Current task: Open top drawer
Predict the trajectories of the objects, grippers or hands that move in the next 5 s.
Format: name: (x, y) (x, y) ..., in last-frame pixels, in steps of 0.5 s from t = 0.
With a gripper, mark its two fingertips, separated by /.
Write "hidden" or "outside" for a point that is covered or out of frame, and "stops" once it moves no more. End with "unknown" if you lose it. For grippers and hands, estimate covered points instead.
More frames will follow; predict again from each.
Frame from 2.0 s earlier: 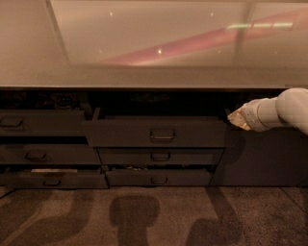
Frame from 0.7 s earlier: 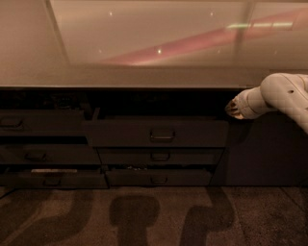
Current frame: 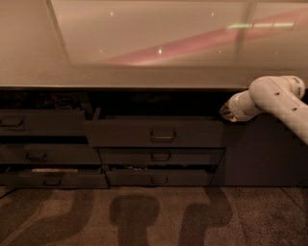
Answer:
grey drawer with metal handle: (162, 118) (162, 123) (162, 125) (162, 125) (162, 125) (163, 127) (163, 129) stops
green snack bag: (150, 95) (150, 99) (150, 100) (150, 100) (150, 100) (151, 103) (151, 105) (151, 105) (150, 105) stops
robot gripper: (220, 111)/(221, 114) (215, 115)/(217, 119) (216, 116)/(218, 119) (218, 116)/(220, 122) (216, 117)/(223, 127) (208, 106)/(223, 132) (205, 104)/(223, 135) (203, 103)/(222, 135) (203, 102)/(223, 136) (202, 102)/(224, 138) (203, 106)/(225, 139)

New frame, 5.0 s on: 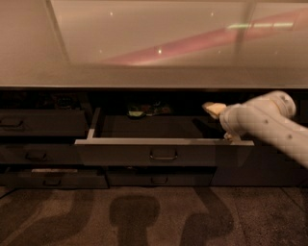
grey drawer with metal handle: (163, 131) (163, 139) (164, 146) (164, 150) (164, 151) (164, 151) (163, 152) (163, 154) (163, 155) (164, 163) (165, 169)
green snack bag: (150, 107) (150, 116) (150, 122) (150, 126) (149, 126) (149, 127) (148, 128) (148, 129) (148, 130) (149, 138) (149, 143)
robot gripper: (203, 106)/(225, 139) (202, 109)/(226, 145) (200, 120)/(227, 157) (199, 129)/(228, 166) (200, 125)/(230, 164) (201, 122)/(231, 162) (201, 125)/(231, 166) (201, 131)/(230, 174) (202, 137)/(229, 182) (206, 150)/(236, 196) (208, 158)/(240, 204)

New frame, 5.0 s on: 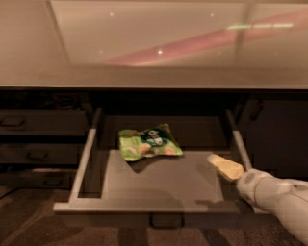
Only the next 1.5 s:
grey drawer with metal handle: (165, 169) (165, 174) stops

